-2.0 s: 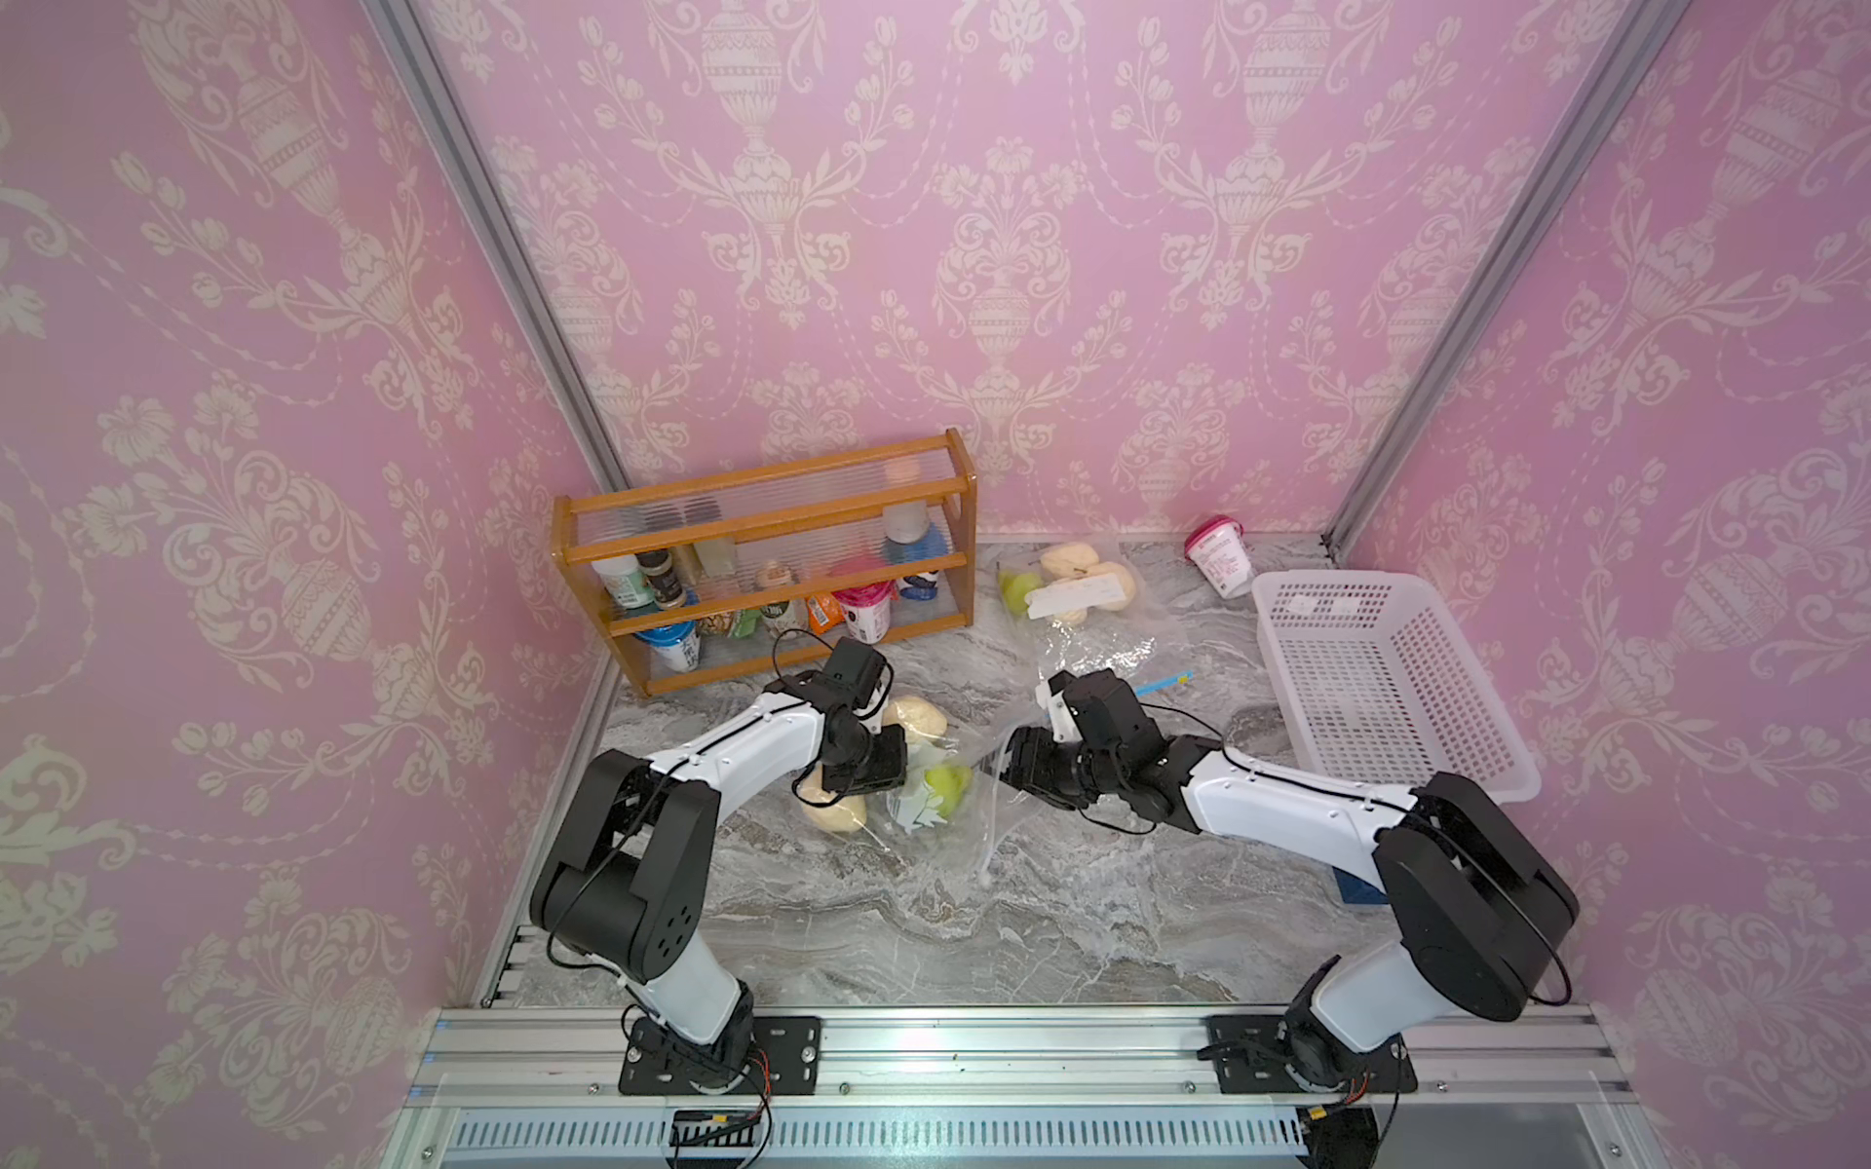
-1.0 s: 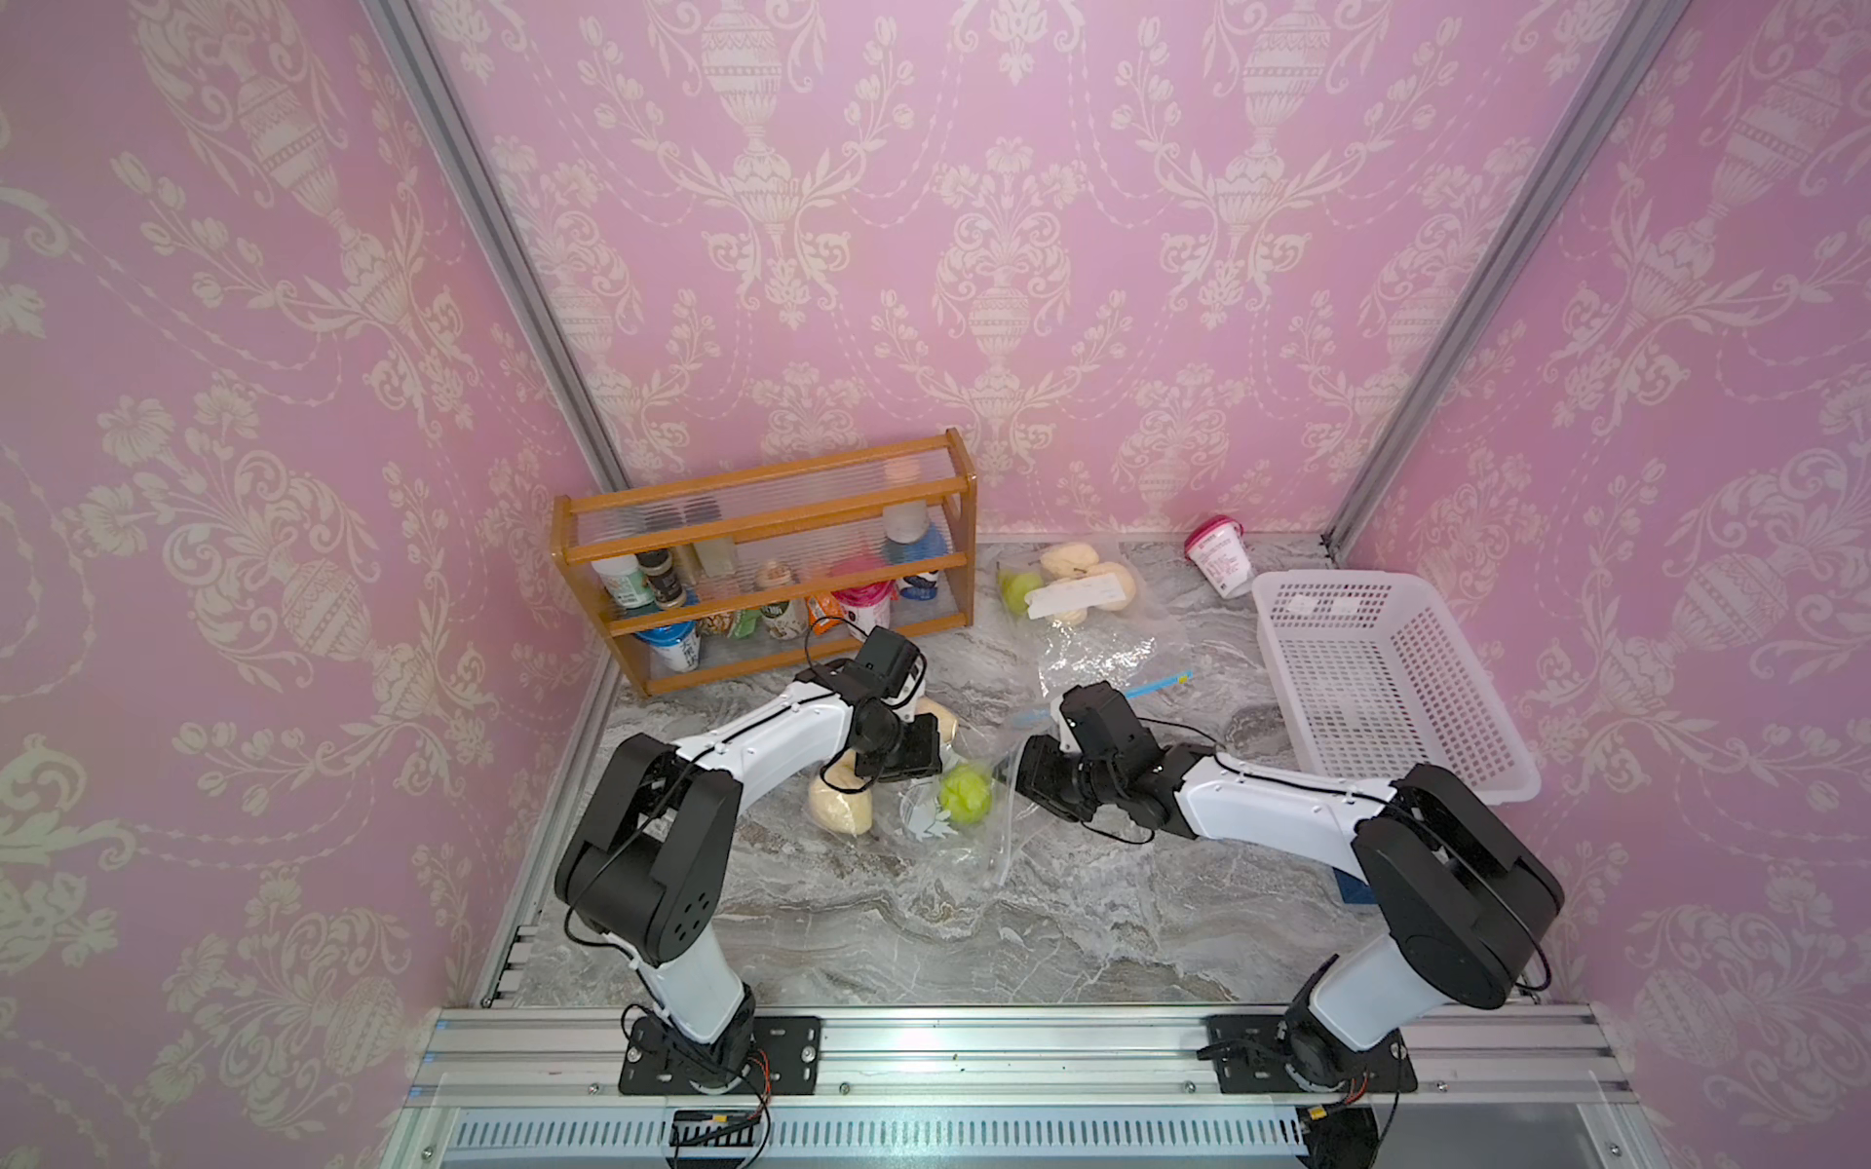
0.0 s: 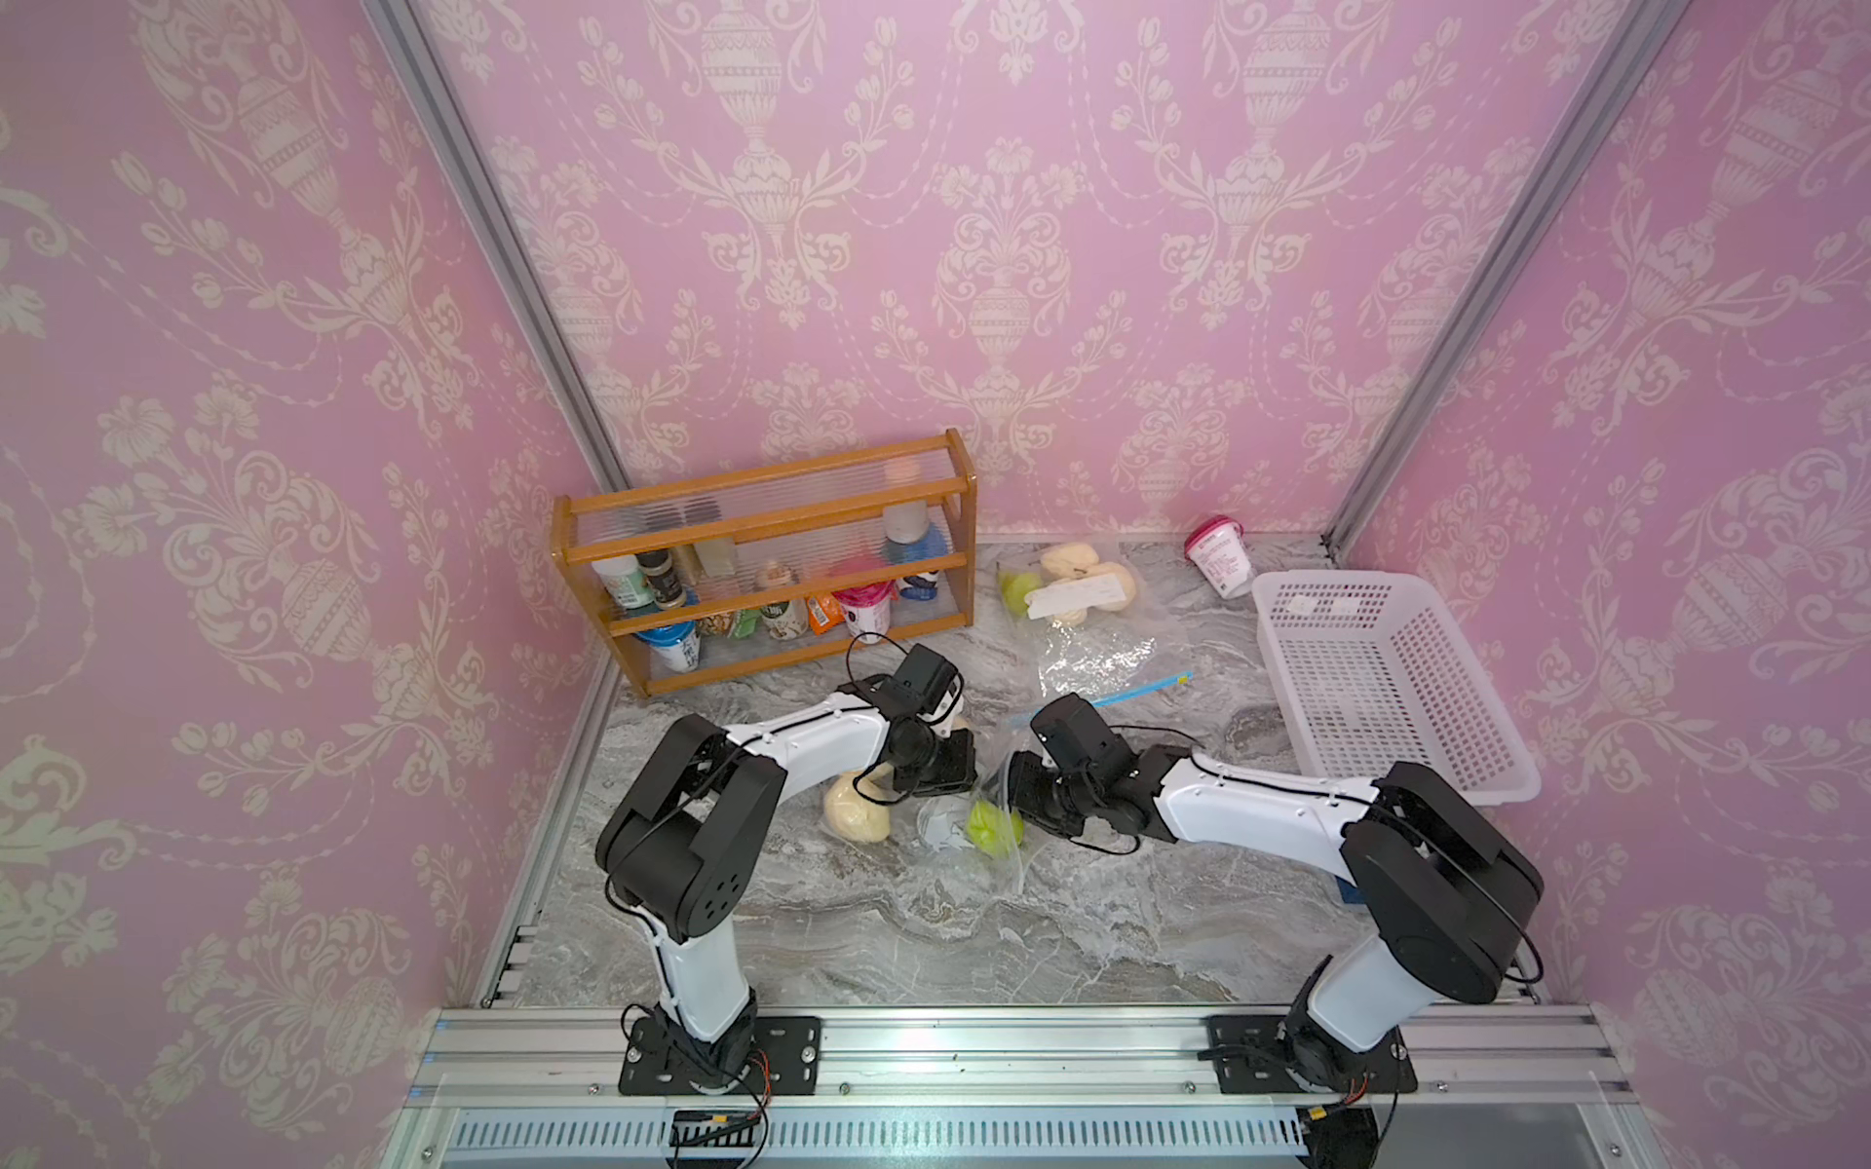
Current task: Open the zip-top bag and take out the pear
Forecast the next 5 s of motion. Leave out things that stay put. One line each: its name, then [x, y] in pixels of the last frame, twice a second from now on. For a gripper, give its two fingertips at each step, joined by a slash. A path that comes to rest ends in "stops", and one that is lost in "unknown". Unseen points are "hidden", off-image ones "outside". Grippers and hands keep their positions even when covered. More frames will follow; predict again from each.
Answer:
green pear: [991, 827] [1006, 842] [1010, 844] [1007, 842] [1004, 845] [1000, 843] [997, 836] [1028, 811] [1149, 753] [1259, 721] [1326, 724]
robot's left gripper: [964, 788]/[978, 786] [964, 790]/[979, 788] [956, 789]/[971, 787] [948, 783]/[968, 780] [946, 800]/[966, 797] [944, 808]/[964, 805] [937, 798]/[955, 795] [930, 802]/[948, 799] [929, 800]/[949, 797] [944, 735]/[969, 734] [911, 719]/[943, 716]
robot's right gripper: [984, 792]/[1018, 809] [987, 805]/[1020, 813] [1009, 787]/[1030, 791] [996, 788]/[1019, 796] [991, 793]/[1015, 803] [999, 807]/[1001, 808] [1008, 775]/[1009, 775] [1045, 777]/[1046, 778] [1155, 696]/[1157, 697] [1373, 656]/[1374, 658] [1397, 676]/[1399, 677]

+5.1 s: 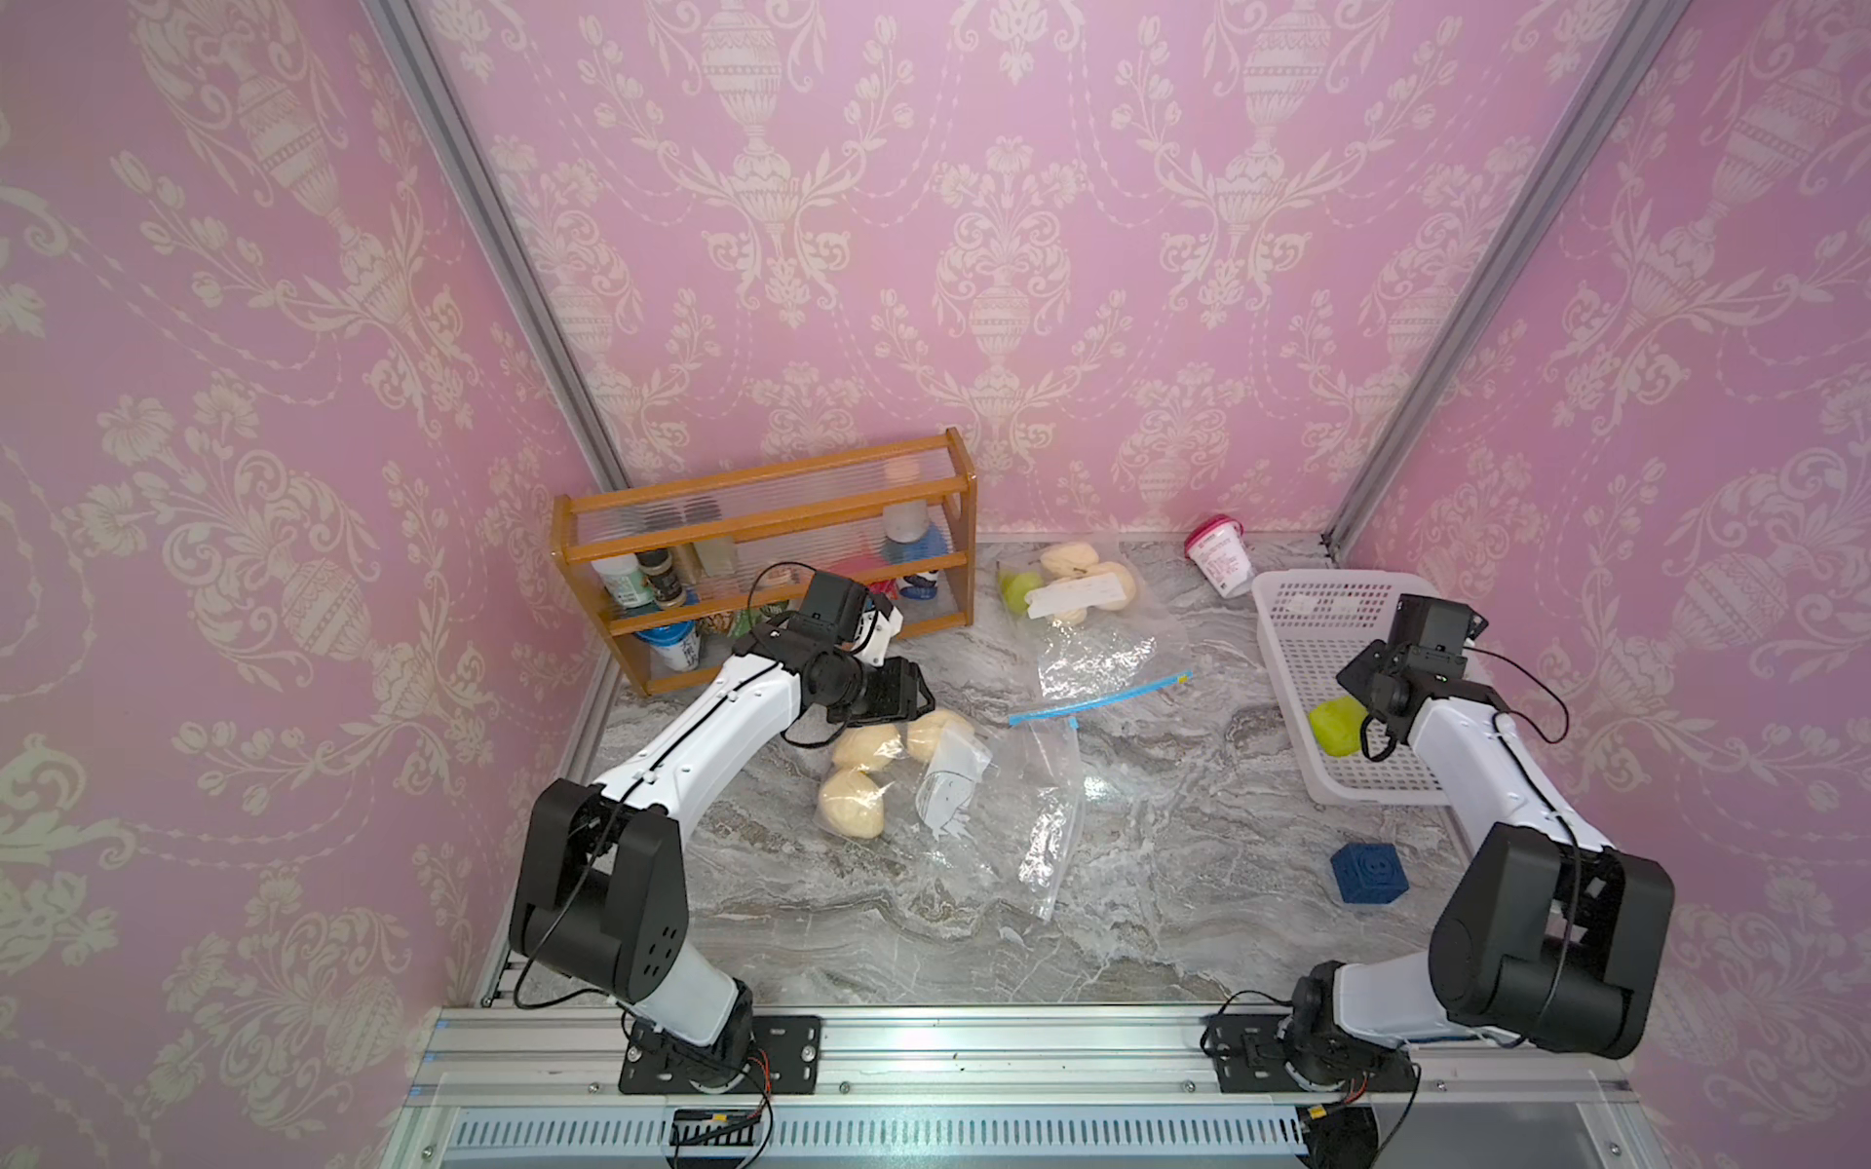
pale yellow pear: [851, 804] [851, 804] [851, 804] [858, 811] [878, 822] [896, 823] [907, 819] [914, 811] [921, 801] [935, 811] [950, 820]
pale yellow pear: [868, 748] [868, 747] [868, 745] [872, 748] [876, 750] [881, 747] [883, 743] [887, 740] [892, 736] [914, 740] [936, 744]
robot's left gripper: [898, 711]/[933, 707] [852, 712]/[899, 706] [831, 741]/[861, 735] [843, 777]/[844, 777] [861, 805]/[862, 805] [849, 755]/[849, 755] [865, 828]/[866, 828] [882, 819]/[883, 819] [878, 771]/[885, 770] [922, 785]/[927, 784] [925, 788]/[928, 788]
robot's right gripper: [1382, 684]/[1384, 685] [1339, 661]/[1371, 683] [1148, 720]/[1166, 728] [1059, 793]/[1070, 801] [1010, 791]/[1029, 806] [1005, 789]/[1025, 804] [1000, 795]/[1023, 811] [997, 795]/[1021, 812] [993, 791]/[1016, 807] [983, 781]/[1005, 798] [991, 794]/[1015, 811]

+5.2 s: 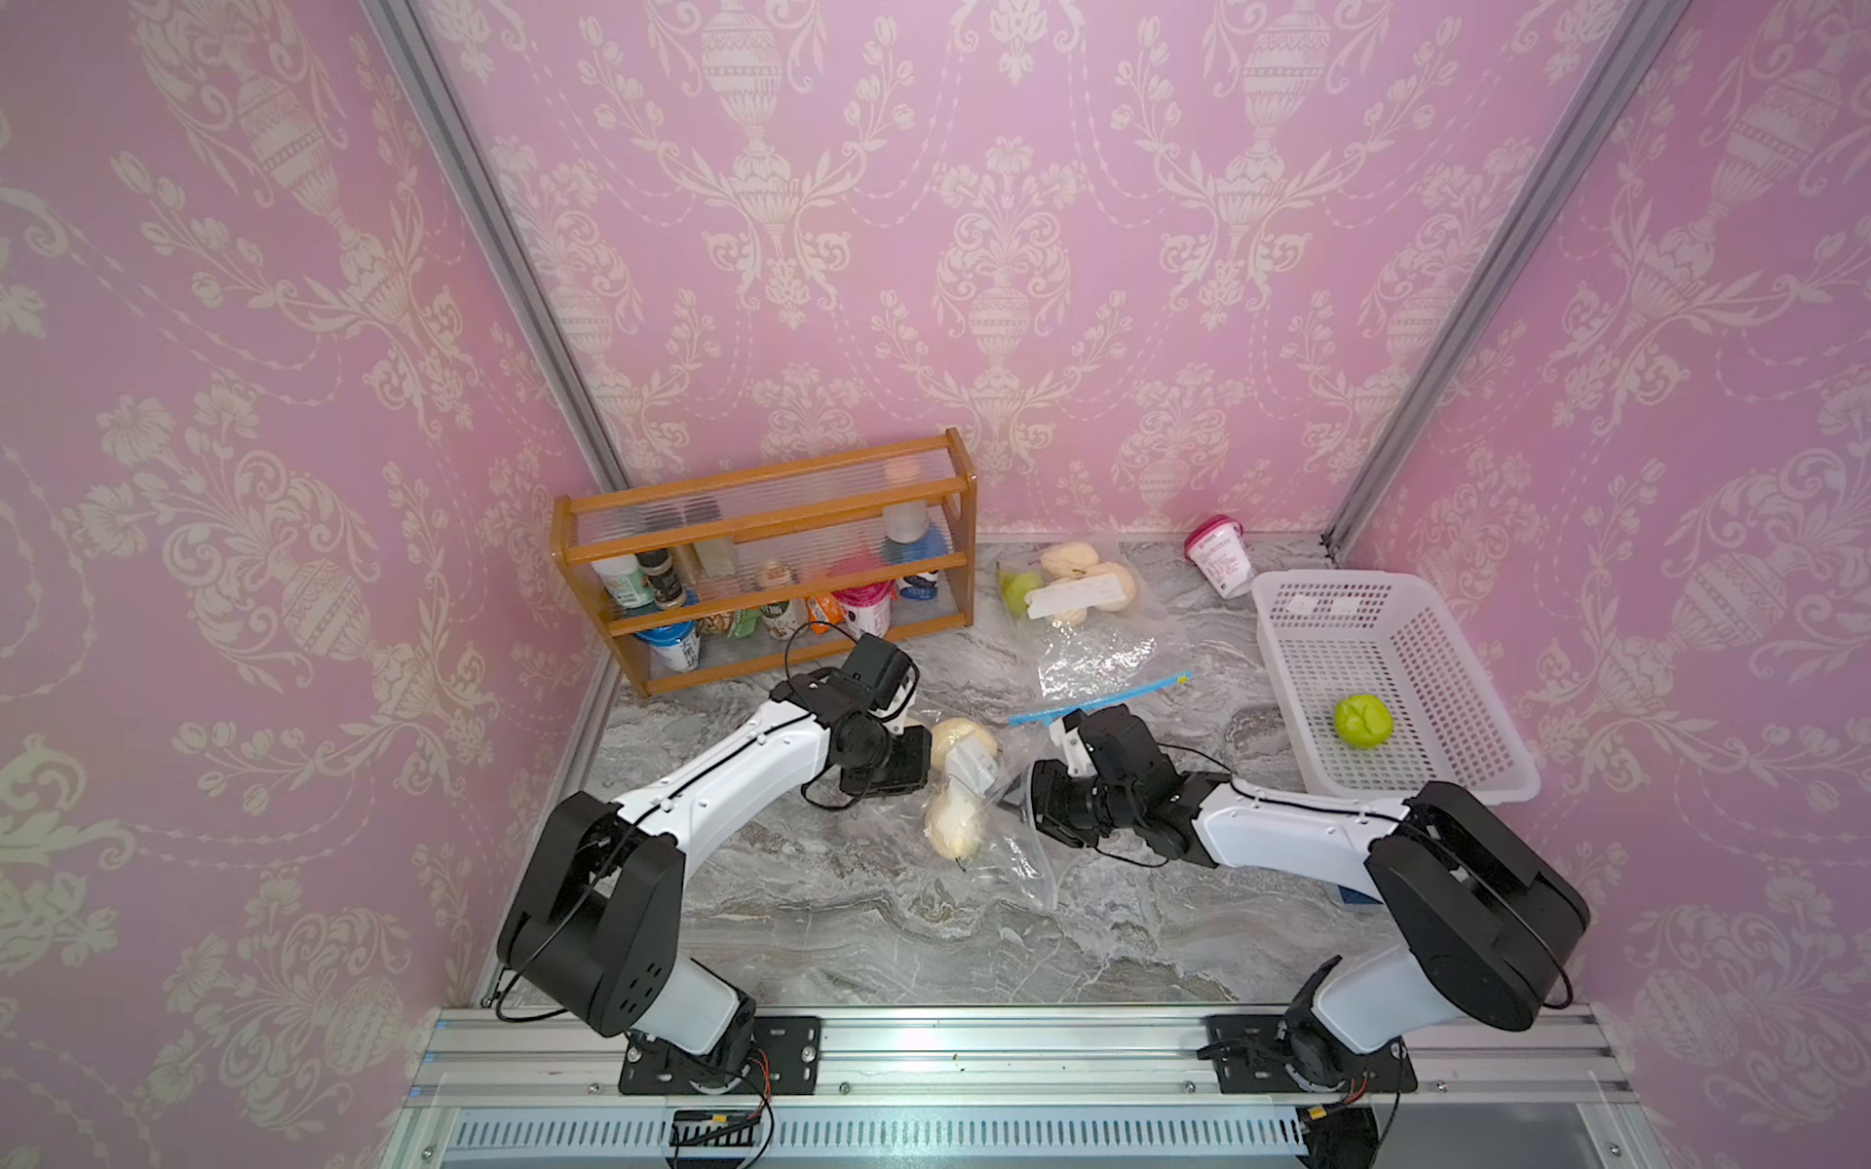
pale yellow pear: [956, 824] [975, 830] [994, 836] [1006, 821] [1023, 827] [1029, 829] [1031, 828] [1026, 817] stops
pale yellow pear: [971, 751] [978, 751] [985, 751] [994, 748] stops
robot's left gripper: [921, 785]/[921, 785] [942, 827]/[943, 827] [967, 829]/[967, 829] [980, 825]/[980, 825] stops
robot's right gripper: [994, 799]/[1020, 816] [984, 803]/[1008, 821] [996, 813]/[1027, 829] [1001, 789]/[1035, 797] [1046, 807]/[1060, 811] [1043, 849]/[1068, 856] [1049, 878]/[1058, 881] [1038, 841]/[1050, 846] [1042, 839]/[1061, 844] [1032, 858]/[1053, 866] [1024, 852]/[1033, 855]

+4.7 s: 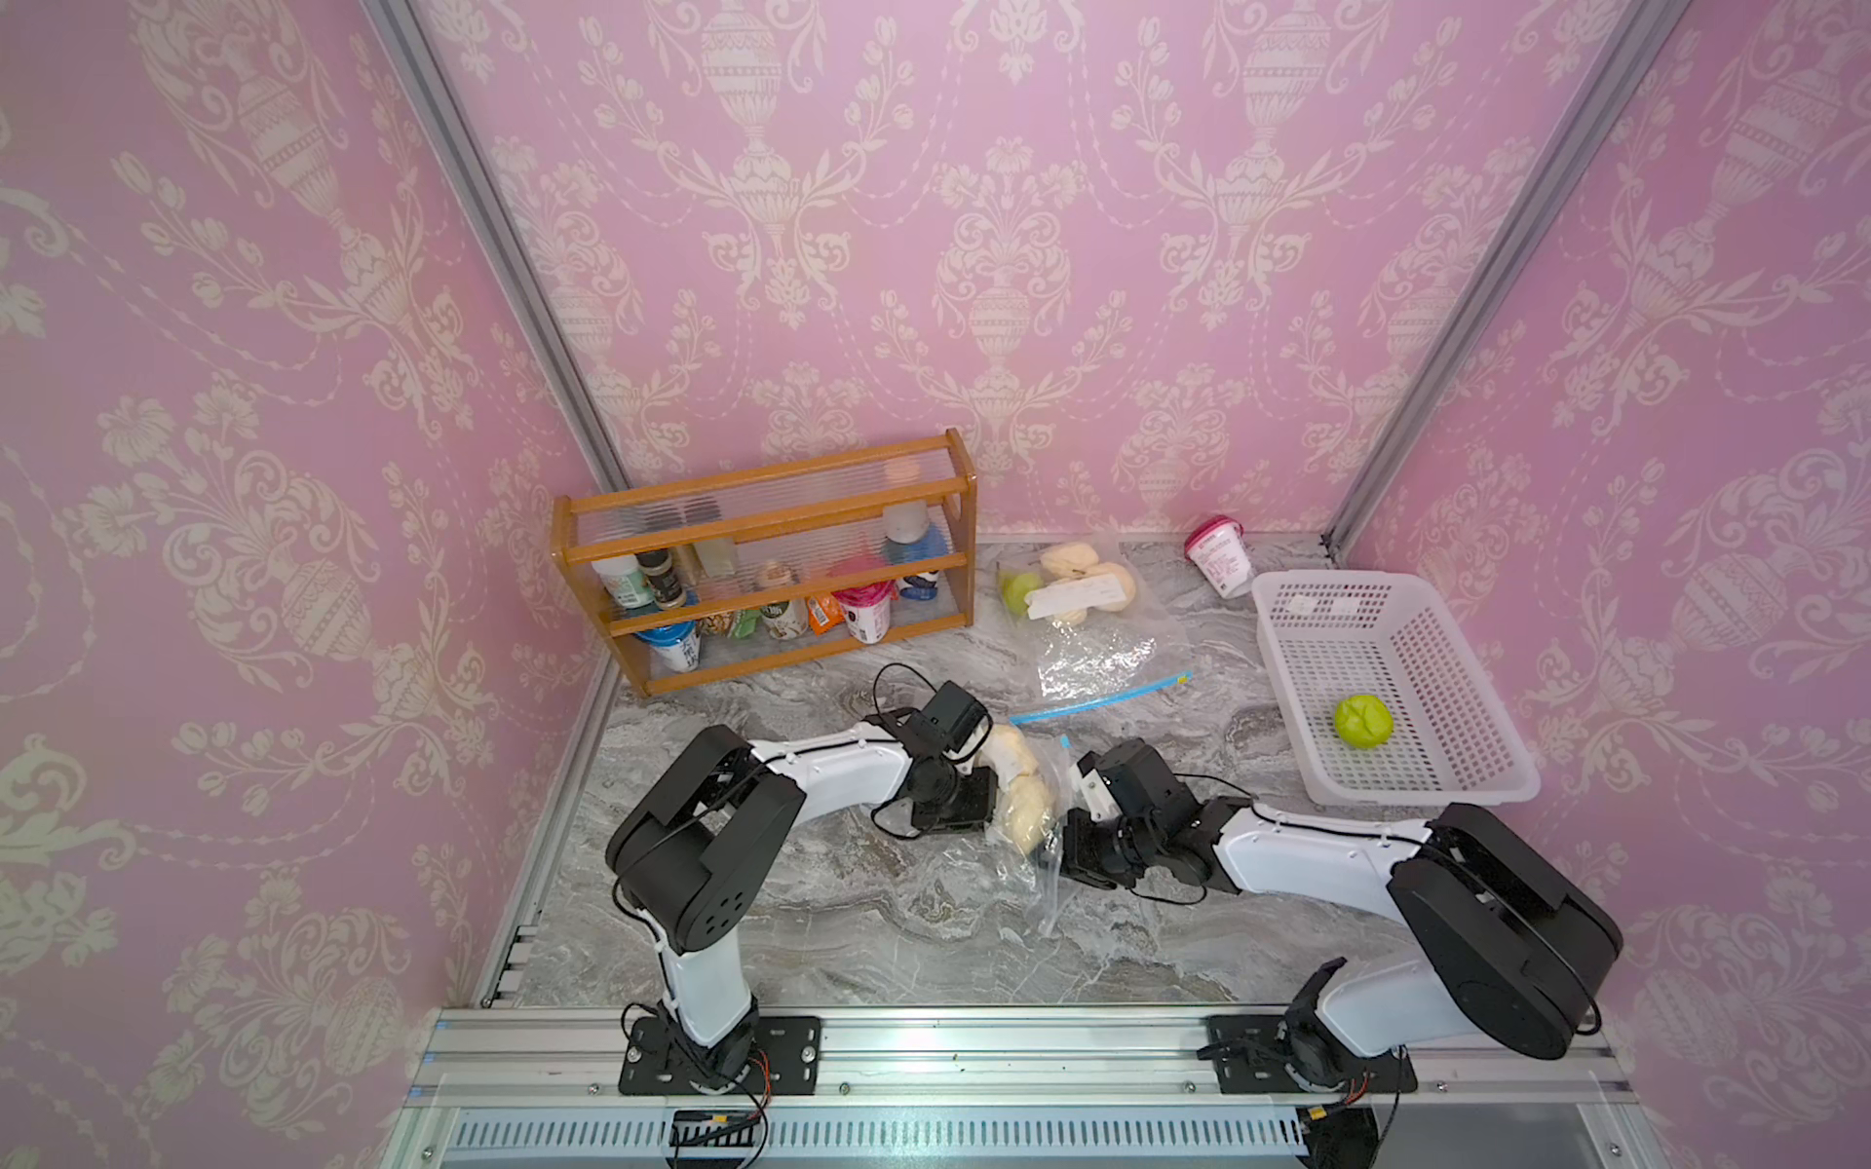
robot's left gripper: [987, 826]/[988, 826] [988, 826]/[988, 826] [989, 827]/[990, 827] [990, 829]/[991, 829] [992, 829]/[992, 829] [994, 831]/[994, 831] [977, 820]/[978, 820] [992, 795]/[993, 795] [974, 828]/[975, 828] [979, 846]/[980, 846] [1023, 842]/[1023, 842]
robot's right gripper: [1030, 860]/[1049, 867] [1028, 848]/[1029, 848] [1009, 850]/[1022, 855] [1004, 841]/[1027, 850] [994, 839]/[1018, 846] [1025, 819]/[1051, 828] [1077, 795]/[1094, 802] [1047, 803]/[1050, 804] [1021, 768]/[1042, 774] [1029, 795]/[1058, 805] [1038, 788]/[1070, 797]

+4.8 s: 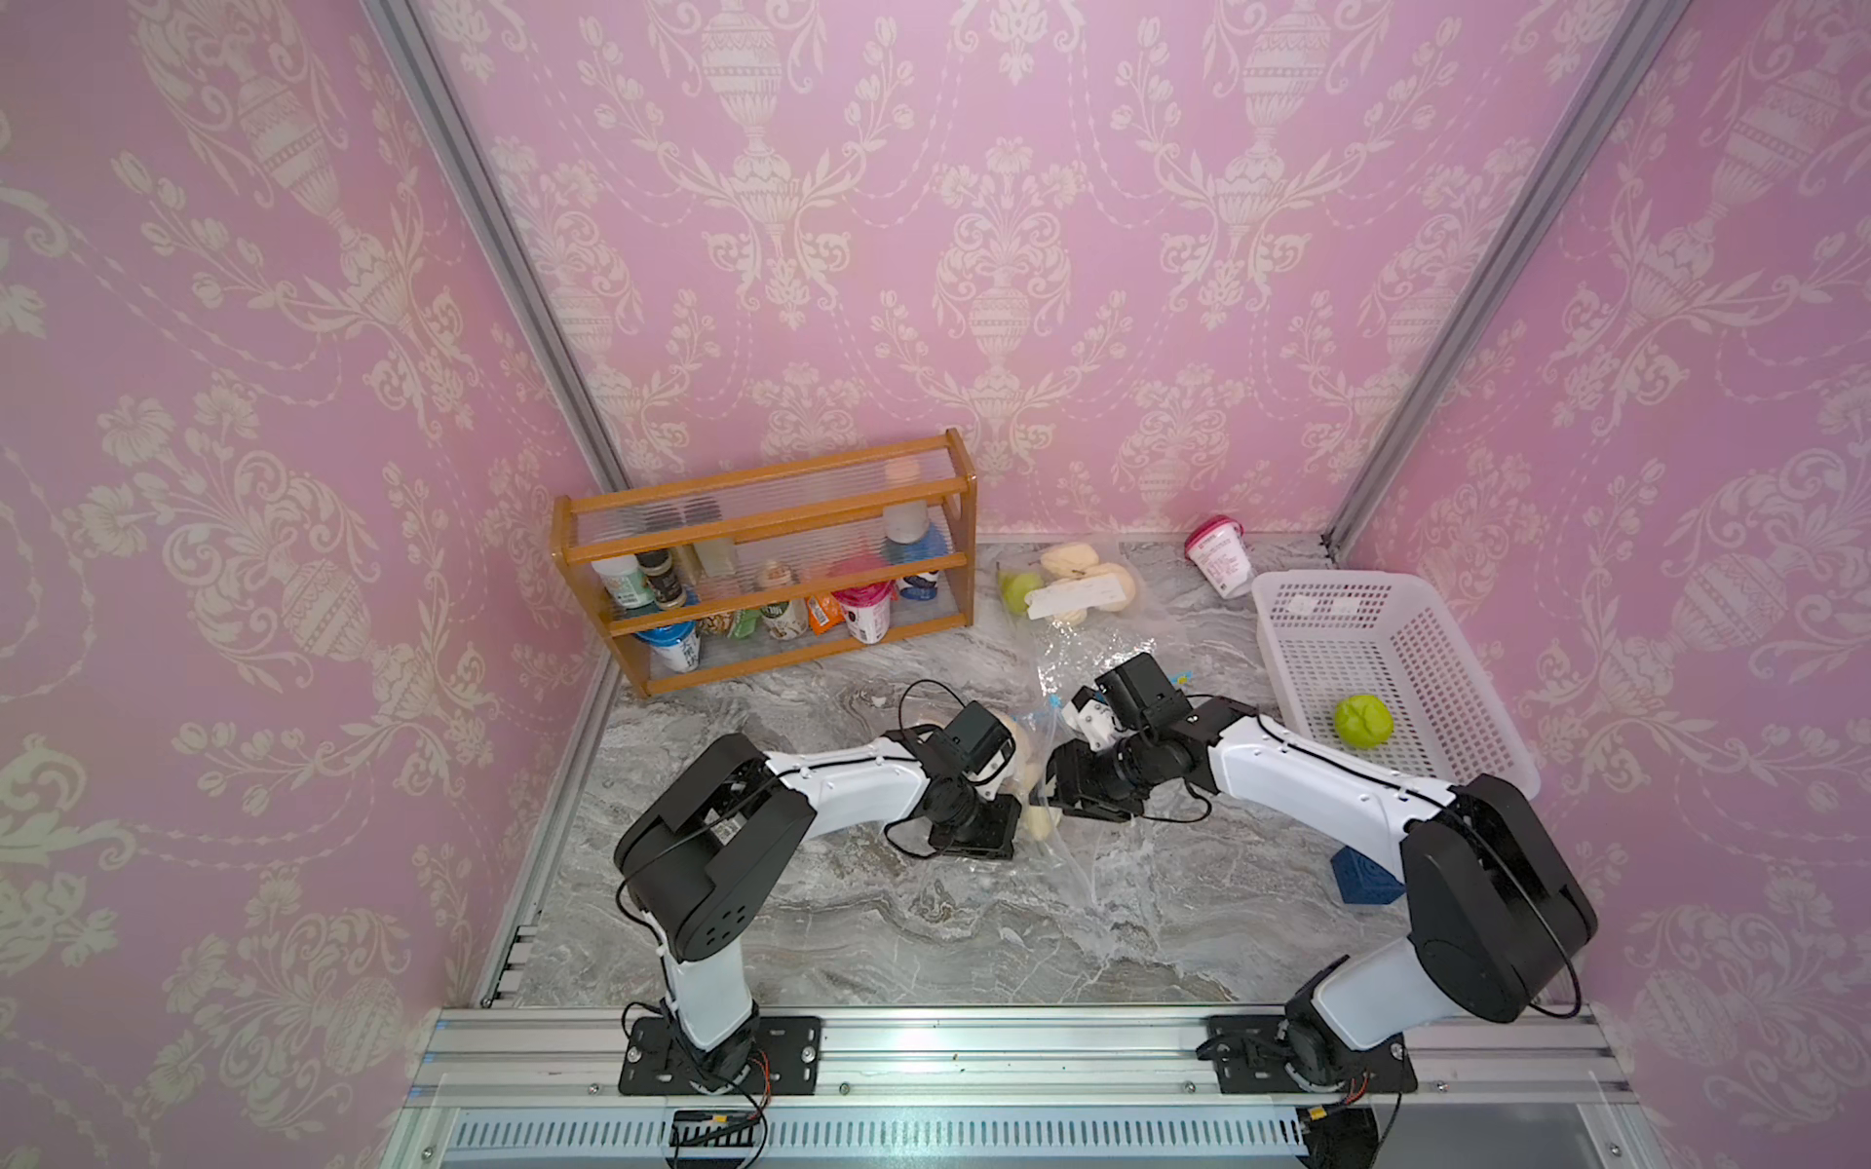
pale yellow pear: [1032, 810] [1048, 780] [1063, 758] [1069, 752] [1070, 749] [1066, 747] [1062, 744] [1065, 741] [1083, 731] [1150, 717] [1229, 708]
robot's left gripper: [1009, 854]/[1009, 854] [1041, 823]/[1041, 823] [1047, 817]/[1047, 817] [1048, 816]/[1049, 816] [1050, 815]/[1050, 815] [1049, 815]/[1050, 815] [1049, 816]/[1049, 816] [1049, 816]/[1049, 816] [1046, 815]/[1046, 814] [1035, 812]/[1035, 812] [1000, 802]/[1023, 803]
robot's right gripper: [1031, 799]/[1062, 809] [1065, 795]/[1088, 799] [1061, 820]/[1080, 820] [1077, 804]/[1084, 803] [1082, 790]/[1086, 789] [1079, 791]/[1101, 782] [1086, 782]/[1102, 775] [1090, 796]/[1100, 791] [1096, 780]/[1097, 779] [1234, 703]/[1235, 703] [1342, 702]/[1343, 703]

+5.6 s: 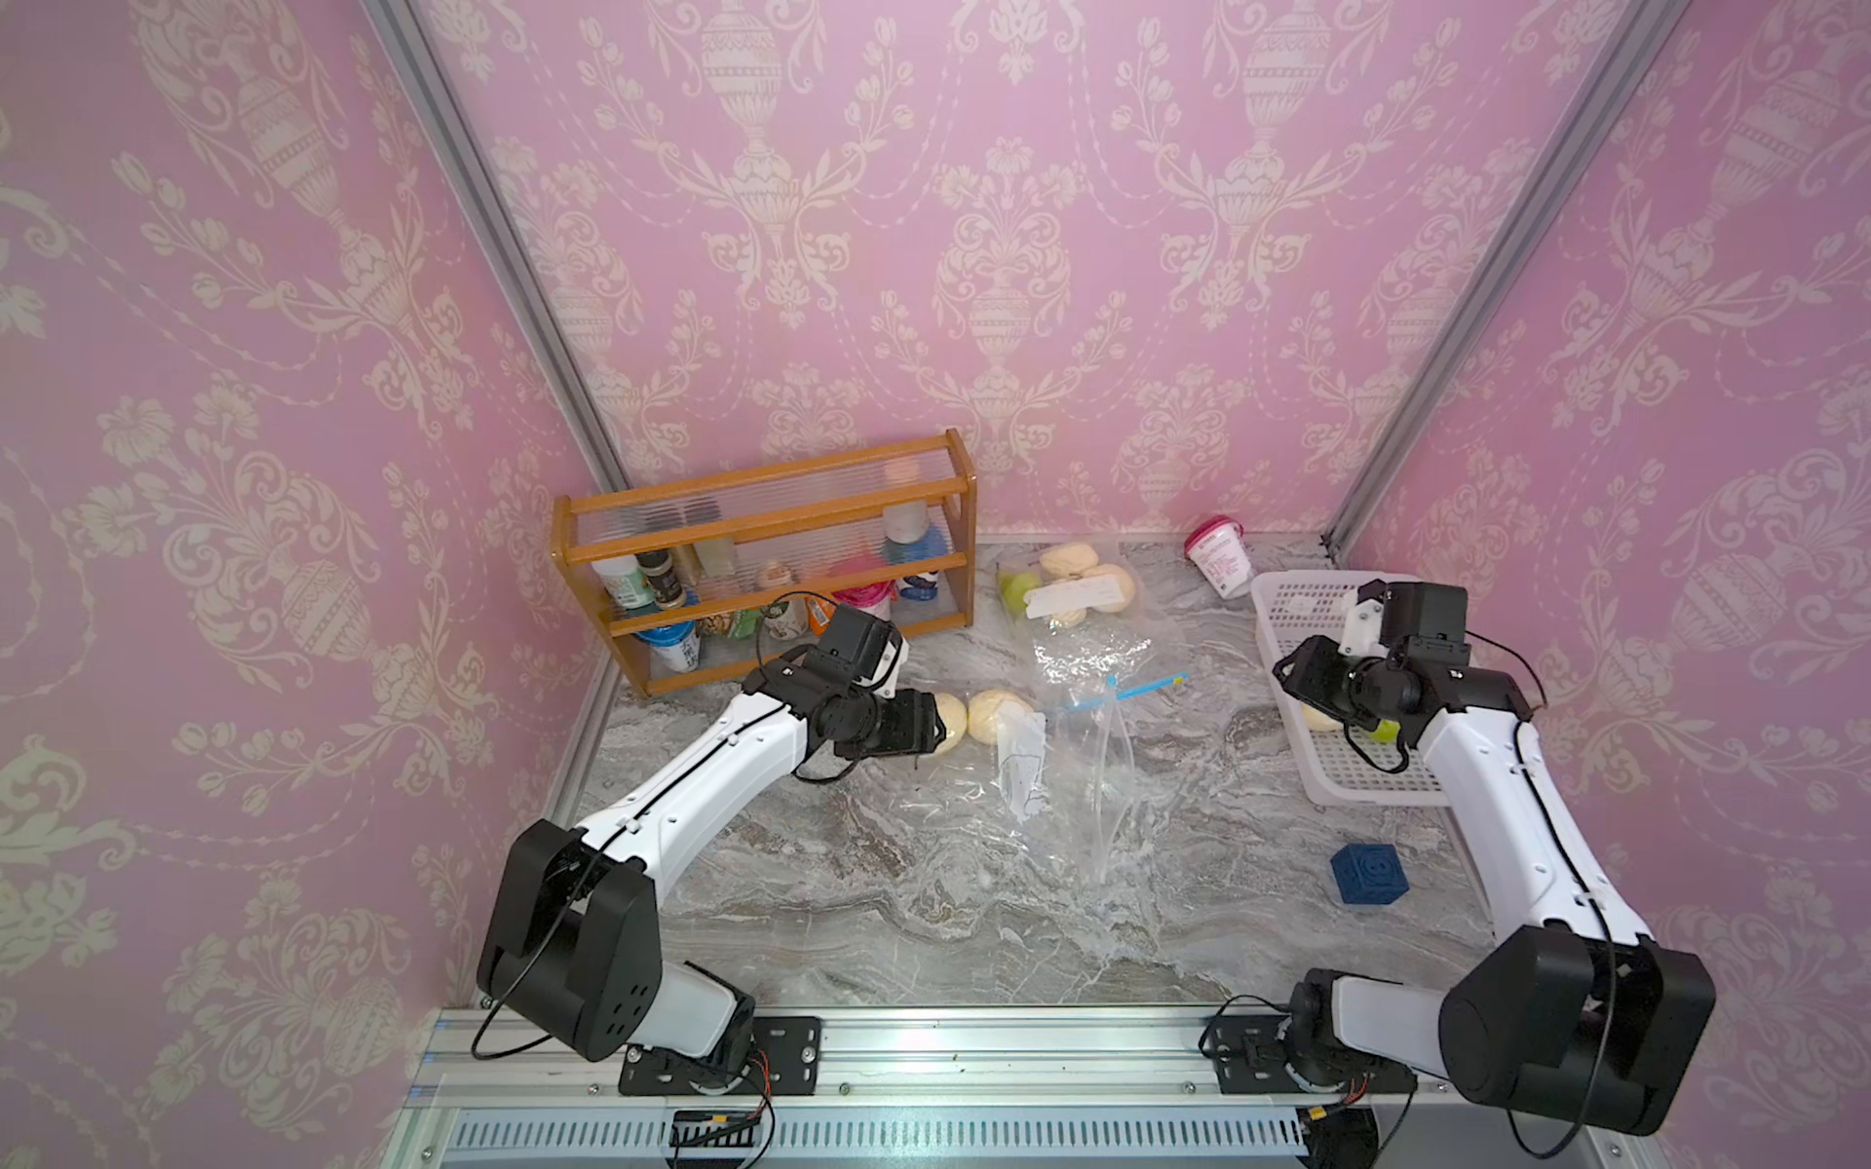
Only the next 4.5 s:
pale yellow pear: [997, 716] [997, 716] [997, 716] [999, 716] [1003, 719] [1011, 736] [1025, 760] stops
pale yellow pear: [938, 722] [938, 722] [938, 722] [940, 717] [946, 707] [958, 715] [977, 728] [982, 734] [976, 731] hidden
robot's left gripper: [896, 739]/[943, 734] [869, 731]/[916, 722] [882, 749]/[921, 739] [885, 757]/[921, 748] [911, 734]/[911, 734] [903, 667]/[903, 667] [892, 680]/[892, 680] [865, 710]/[873, 708] [911, 691]/[943, 692] [978, 746]/[997, 745]
robot's right gripper: [1275, 668]/[1301, 682] [1126, 693]/[1150, 706] [1081, 727]/[1099, 742] [1077, 725]/[1092, 738] [1079, 732]/[1079, 732] [1085, 742]/[1085, 743] [1077, 740]/[1091, 748] [1117, 773]/[1130, 779] [1083, 798]/[1102, 803] [1054, 790]/[1075, 789]

